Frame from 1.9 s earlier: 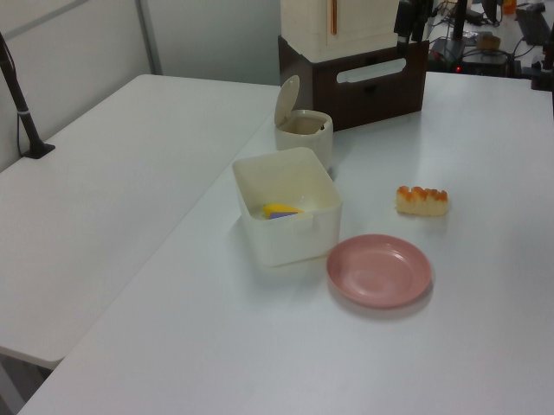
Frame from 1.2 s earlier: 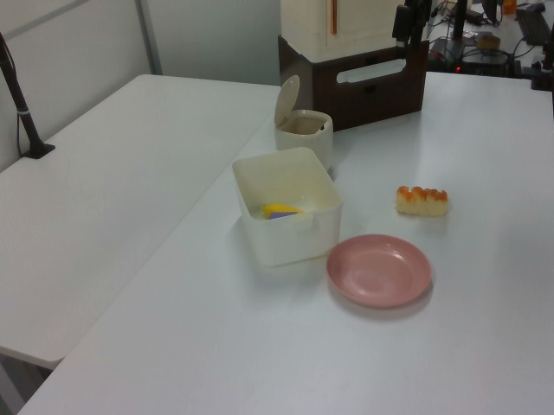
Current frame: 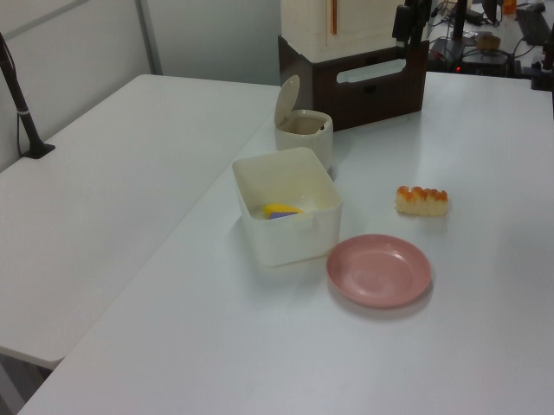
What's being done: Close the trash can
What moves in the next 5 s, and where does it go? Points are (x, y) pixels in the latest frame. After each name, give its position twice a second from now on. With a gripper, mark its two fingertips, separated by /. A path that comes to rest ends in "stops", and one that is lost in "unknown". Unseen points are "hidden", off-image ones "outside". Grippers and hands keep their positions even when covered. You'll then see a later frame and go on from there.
gripper: (413, 46)/(399, 58) (413, 46)/(399, 58) (413, 46)/(399, 58) (413, 46)/(399, 58) (413, 46)/(399, 58) (413, 46)/(399, 58) (413, 46)/(399, 58) (413, 46)/(399, 58) (413, 46)/(399, 58) (413, 46)/(399, 58) (396, 59)/(391, 64)

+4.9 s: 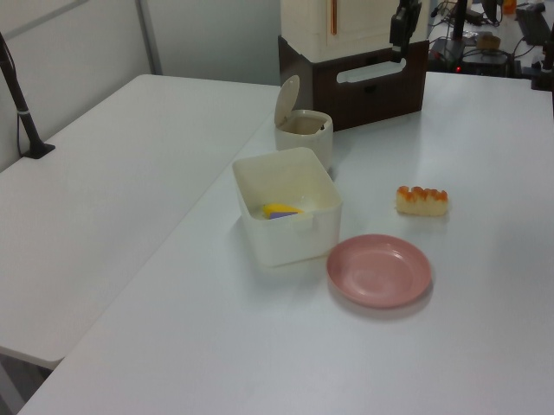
white trash can lid: (287, 100) (287, 100) (287, 100) (287, 100) (287, 100) (289, 102) (295, 106) (299, 112) (300, 115) (302, 118) (303, 121)
gripper: (400, 55)/(394, 62) (354, 74)/(354, 74) (318, 73)/(318, 73) (284, 65)/(284, 65) (277, 71)/(277, 71) (285, 83)/(285, 83) (301, 87)/(301, 88) (308, 101)/(307, 101) (313, 105)/(313, 106) (318, 108)/(318, 108) (320, 120)/(320, 120)

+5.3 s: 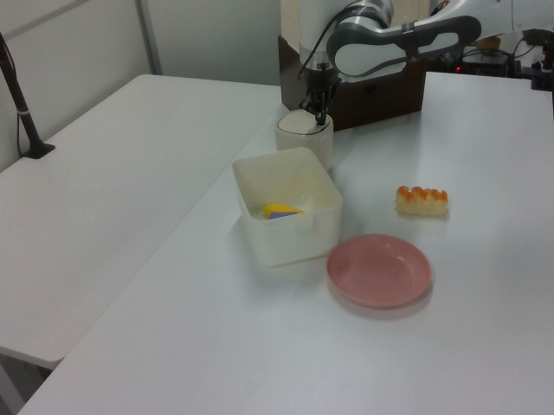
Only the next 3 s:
gripper: (320, 120)/(320, 120) (320, 121)/(320, 121) (323, 101)/(322, 101) (356, 56)/(356, 56) (388, 38)/(380, 43) (406, 30)/(393, 41) (406, 35)/(392, 45)

